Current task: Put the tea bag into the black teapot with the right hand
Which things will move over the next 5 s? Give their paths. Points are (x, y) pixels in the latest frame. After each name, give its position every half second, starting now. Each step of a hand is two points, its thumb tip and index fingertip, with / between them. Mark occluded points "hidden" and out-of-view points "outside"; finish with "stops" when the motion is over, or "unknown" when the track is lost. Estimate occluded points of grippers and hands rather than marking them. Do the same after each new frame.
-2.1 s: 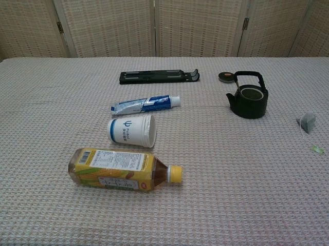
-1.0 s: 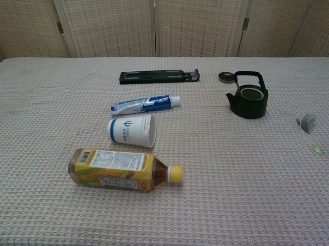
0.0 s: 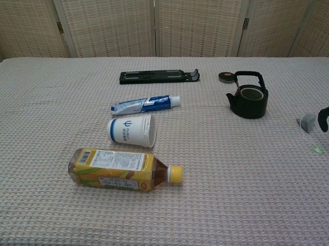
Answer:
pyramid tea bag: (307, 124) (307, 124) (307, 124) (307, 124) (307, 124) (307, 123) (307, 123) (307, 122) (288, 126) (277, 106) (272, 79)
right robot hand: (328, 143)/(325, 131) (328, 148)/(317, 136) (328, 151)/(313, 140) (325, 152)/(308, 142) (321, 152)/(311, 145) (319, 147)/(323, 144) (319, 137)/(326, 134) (318, 122)/(325, 119) (306, 88)/(314, 84) (290, 49)/(299, 44) (278, 21)/(288, 16)

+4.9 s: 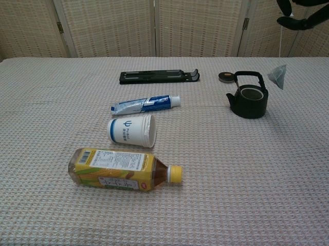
pyramid tea bag: (278, 76) (250, 92) (247, 90) (271, 85) (274, 92) (259, 97) (251, 92) stops
right robot hand: (278, 20)/(288, 15) (277, 24)/(287, 19) (270, 29)/(279, 25) (273, 33)/(281, 29) (272, 37)/(281, 33) (261, 37)/(268, 33) (260, 31)/(268, 28) (263, 38)/(270, 34) (276, 56)/(283, 53) (290, 85)/(297, 81) (305, 113)/(300, 107)

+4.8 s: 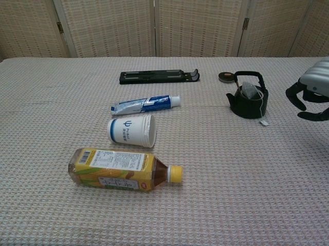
right robot hand: (298, 114)/(304, 110) (315, 110)/(292, 103) (328, 106)/(282, 99) (328, 94)/(276, 92) (328, 87)/(265, 88) (320, 87)/(255, 88) (311, 92)/(250, 91) (310, 96)/(250, 96) (318, 90)/(252, 90) (328, 71)/(267, 60) outside

